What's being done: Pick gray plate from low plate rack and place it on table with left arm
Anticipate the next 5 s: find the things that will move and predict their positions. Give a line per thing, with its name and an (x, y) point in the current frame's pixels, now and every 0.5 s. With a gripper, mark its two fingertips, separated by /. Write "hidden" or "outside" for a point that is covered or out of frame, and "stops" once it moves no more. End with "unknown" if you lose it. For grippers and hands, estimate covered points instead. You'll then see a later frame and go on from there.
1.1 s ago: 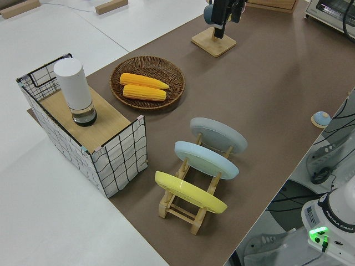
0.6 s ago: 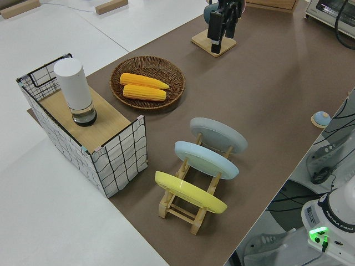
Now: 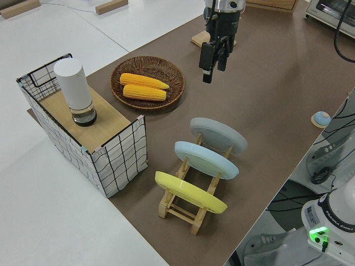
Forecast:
gray plate: (219, 136) (219, 136) (219, 136) (219, 136) (218, 135) (218, 130) (217, 126) (222, 113) (229, 99) (233, 94) (235, 101)
black robot gripper: (207, 82)/(221, 70) (209, 100)/(222, 90) (211, 118)/(222, 110) (213, 132)/(222, 124) (214, 133)/(220, 126) (214, 128)/(219, 121) (215, 123)/(219, 116) (220, 113)/(223, 107) (227, 103)/(229, 97) (231, 100)/(233, 94) (234, 107)/(236, 101)

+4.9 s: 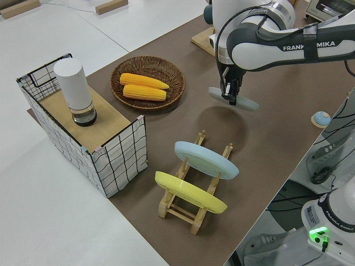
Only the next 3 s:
gray plate: (234, 99) (239, 104) (243, 109) (242, 111) (241, 113) stops
black robot gripper: (232, 105)/(234, 99) (238, 112)/(239, 107) (242, 117)/(244, 111) (236, 99)/(242, 88) (230, 81)/(240, 66) (230, 63)/(244, 45) (235, 52)/(251, 34)

